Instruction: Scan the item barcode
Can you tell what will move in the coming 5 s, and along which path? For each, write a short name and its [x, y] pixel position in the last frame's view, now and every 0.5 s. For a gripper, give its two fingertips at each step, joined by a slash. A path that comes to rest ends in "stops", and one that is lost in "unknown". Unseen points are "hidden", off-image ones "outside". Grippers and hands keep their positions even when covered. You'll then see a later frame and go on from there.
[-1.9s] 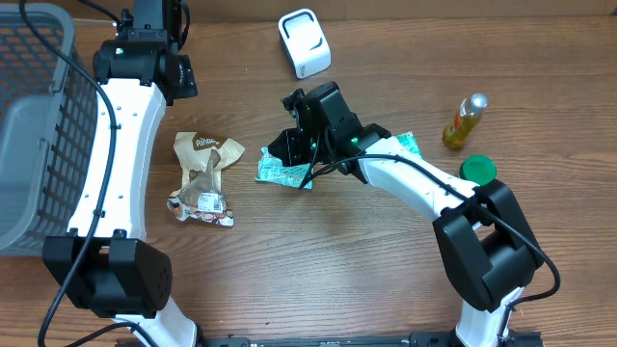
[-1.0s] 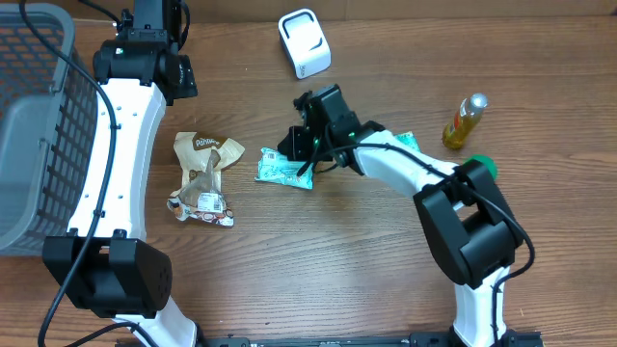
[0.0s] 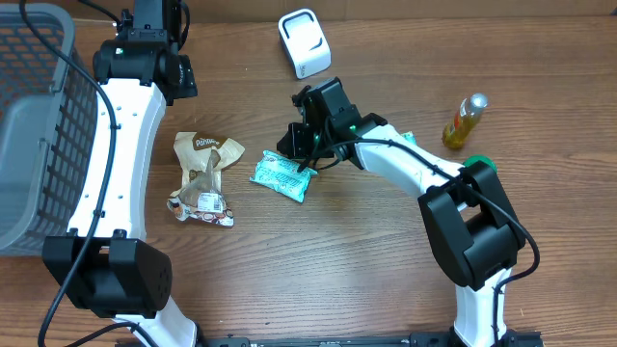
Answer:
teal wipes packet: [283, 176] [283, 177] [283, 177] [288, 177] [289, 177] [288, 177] [288, 177] [288, 177] [290, 186] [294, 197] [299, 209]
robot's right gripper: [279, 150]/[279, 150] [261, 174]/[261, 174] [263, 183]/[266, 183] [289, 180]/[293, 179] [318, 173]/[327, 173] [262, 153]/[283, 146] [255, 172]/[278, 163] [246, 158]/[273, 147] [259, 173]/[286, 162] [258, 190]/[282, 175] [266, 212]/[289, 189]

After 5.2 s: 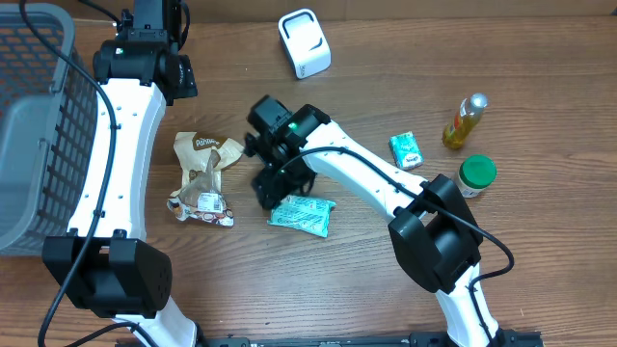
teal wipes packet: [302, 214] [302, 213] [303, 212] [301, 210] [301, 205] [304, 200] stops
robot's right gripper: [269, 207]/[289, 192] [308, 247]/[308, 247] [320, 231]/[321, 231] [294, 236]/[301, 233] [293, 248]/[301, 243] [291, 230]/[297, 226] [283, 199]/[292, 195] [326, 159]/[364, 165] [328, 172]/[360, 178] [328, 163]/[368, 172] [328, 163]/[368, 172]

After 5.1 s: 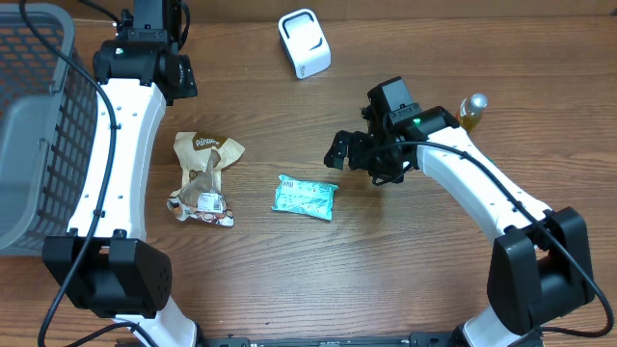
robot's right gripper: [328, 163]/[368, 172] [328, 163]/[368, 172] [328, 163]/[368, 172] [328, 163]/[368, 172] [332, 154]/[356, 159] [319, 185]/[340, 189] [312, 195]/[337, 200] [313, 202]/[334, 208] [315, 200]/[327, 204] [323, 193]/[323, 193] [323, 187]/[323, 187]

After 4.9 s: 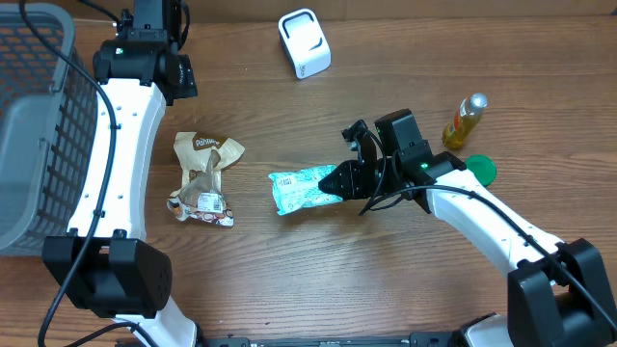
teal wipes packet: [306, 189] [307, 189] [309, 180] [324, 19] [295, 7] [303, 30] [308, 34] [307, 42] [316, 58] [343, 118] [363, 184]
robot's right gripper: [323, 187]/[323, 187] [324, 186]/[324, 186] [327, 177]/[327, 177] [350, 27]/[350, 27] [314, 10]/[314, 10] [311, 27]/[311, 27] [314, 41]/[314, 41] [304, 46]/[304, 46] [314, 41]/[314, 40] [348, 151]/[348, 151] [355, 172]/[381, 160]

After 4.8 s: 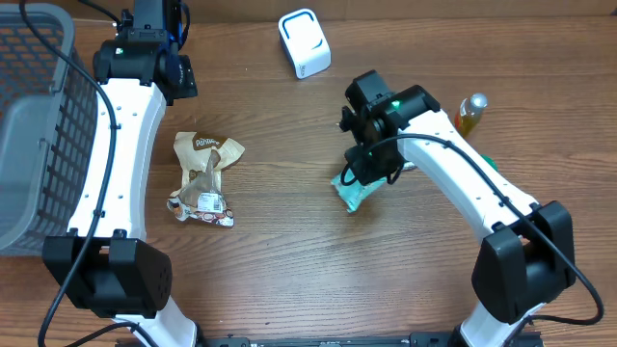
robot's right gripper: [365, 176]/[367, 175] [348, 150]/[352, 150] [342, 201]/[344, 201] [373, 204]/[377, 204] [317, 182]/[319, 182] [356, 179]/[359, 180] [305, 179]/[327, 178] [285, 190]/[325, 184] stops

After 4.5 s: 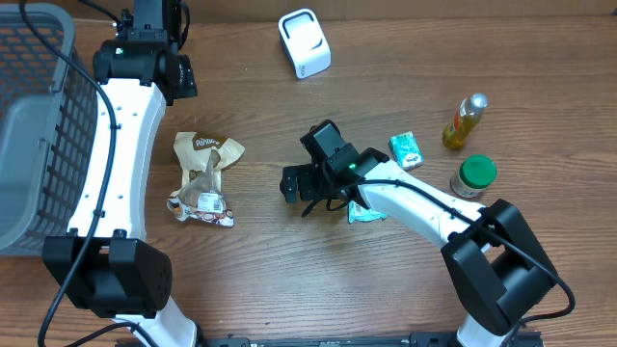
brown and beige snack pouch: [203, 179] [203, 179] [203, 179] [203, 179] [203, 179] [203, 179] [203, 179] [212, 169] [267, 164] [268, 181] [268, 181]
robot's right gripper: [285, 190]/[325, 184] [285, 190]/[325, 184] [285, 190]/[325, 184] [285, 190]/[325, 184] [256, 149]/[291, 137] [216, 146]/[254, 131] [189, 185]/[223, 165] [219, 170]/[222, 169] [281, 169]/[281, 169] [281, 172]/[305, 170] [328, 187]/[346, 186]

